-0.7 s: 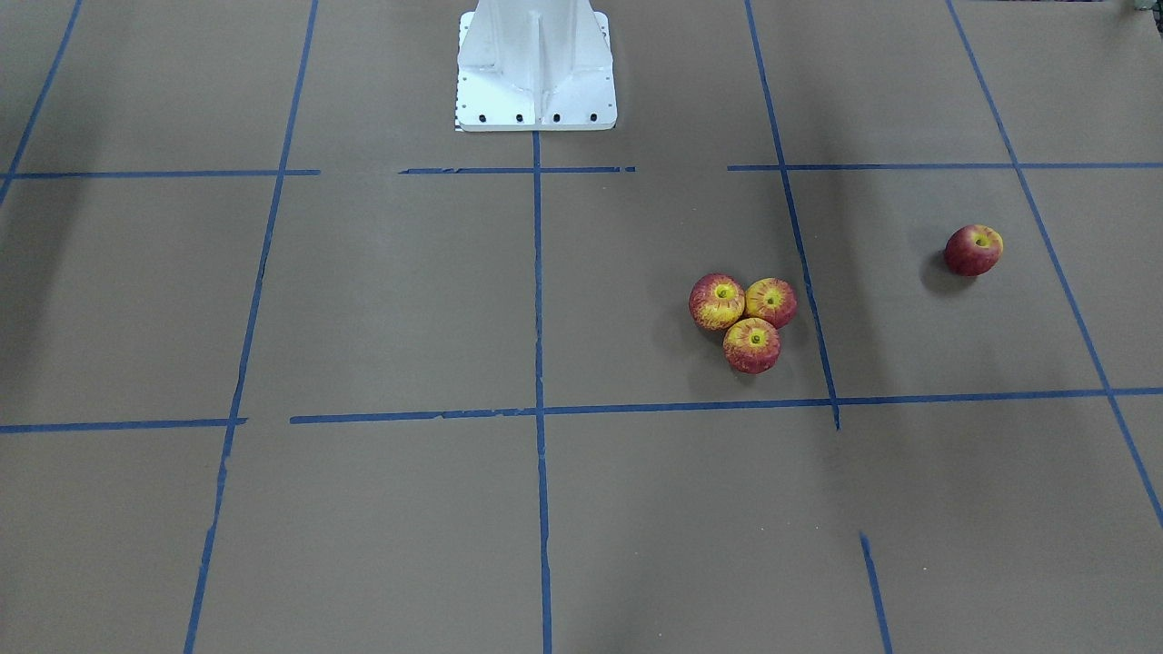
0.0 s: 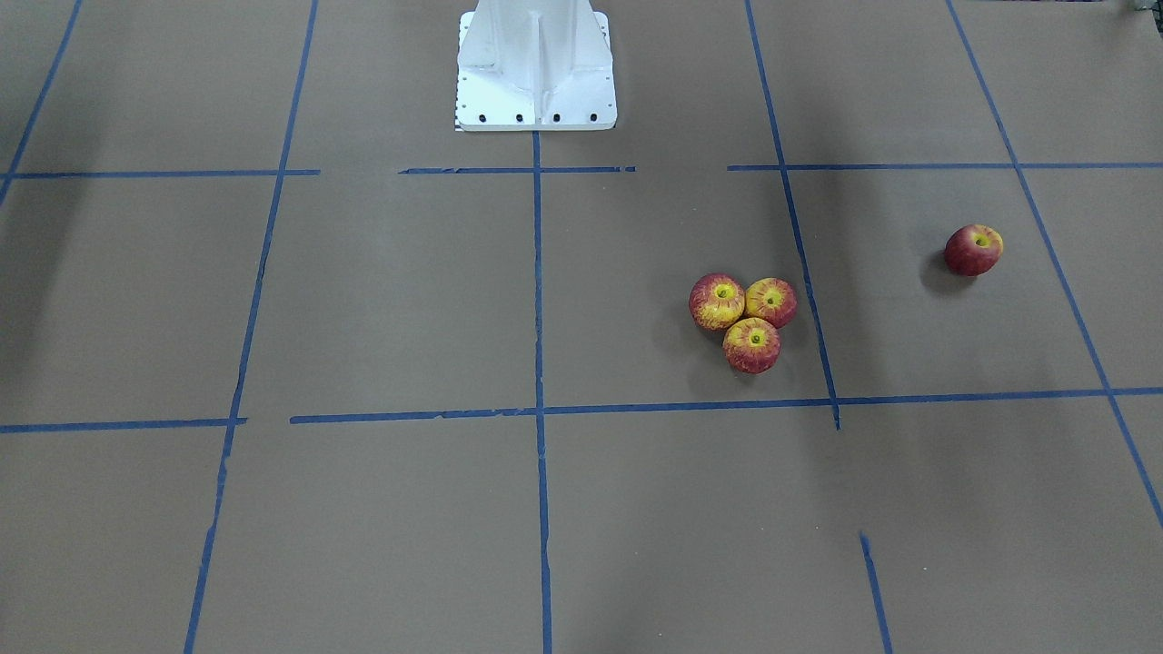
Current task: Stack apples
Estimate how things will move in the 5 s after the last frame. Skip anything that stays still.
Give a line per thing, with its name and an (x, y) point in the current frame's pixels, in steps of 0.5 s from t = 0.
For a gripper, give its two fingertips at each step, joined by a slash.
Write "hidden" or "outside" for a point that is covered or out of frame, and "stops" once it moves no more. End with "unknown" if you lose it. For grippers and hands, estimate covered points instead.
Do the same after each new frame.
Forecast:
red apple: (972, 251) (972, 251) (972, 251) (972, 251) (972, 251) (972, 251) (929, 253) (870, 256) (810, 260) (785, 275) (761, 291)
robot's left gripper: outside (1133, 247)/(1073, 229) (1065, 264)/(1005, 255) (1025, 269)/(965, 263) (1014, 269)/(954, 263) (1008, 267)/(950, 262) (991, 264)/(944, 260) (949, 253)/(903, 244) (824, 273)/(777, 268) (764, 290)/(717, 287) (774, 304)/(725, 301)

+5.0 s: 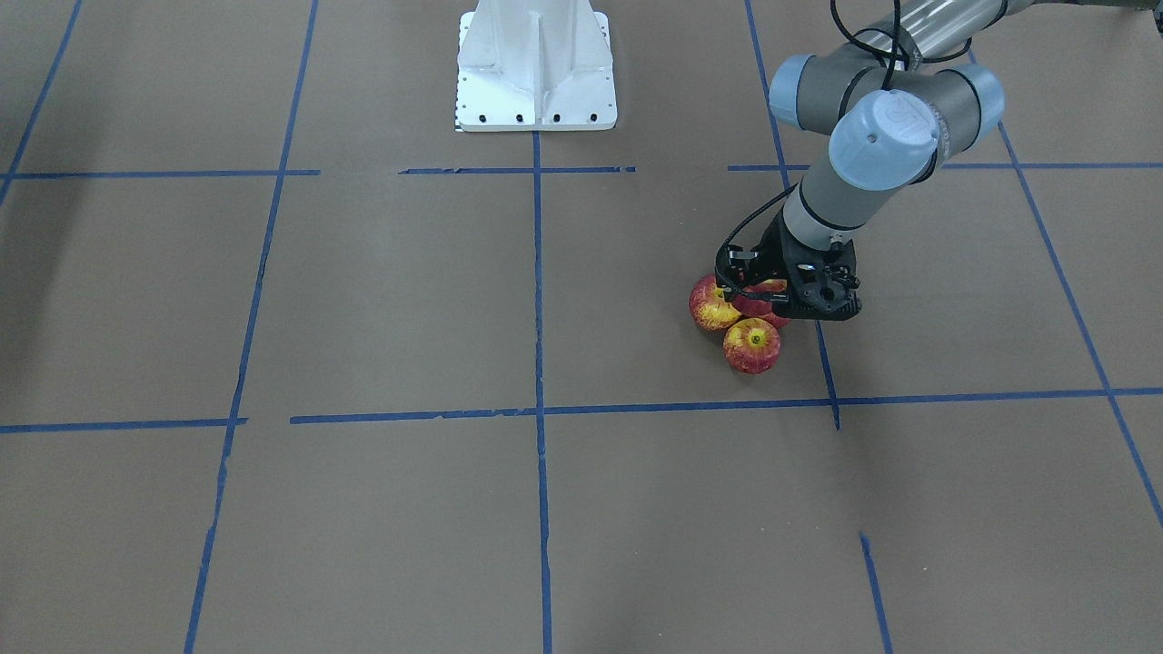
robot's left gripper: (774, 304)/(725, 301) (776, 315)/(727, 312) (775, 317)/(727, 315) (784, 311)/(720, 307) (798, 308)/(732, 304) (933, 303)/(859, 291) outside/(1137, 260) outside outside outside outside

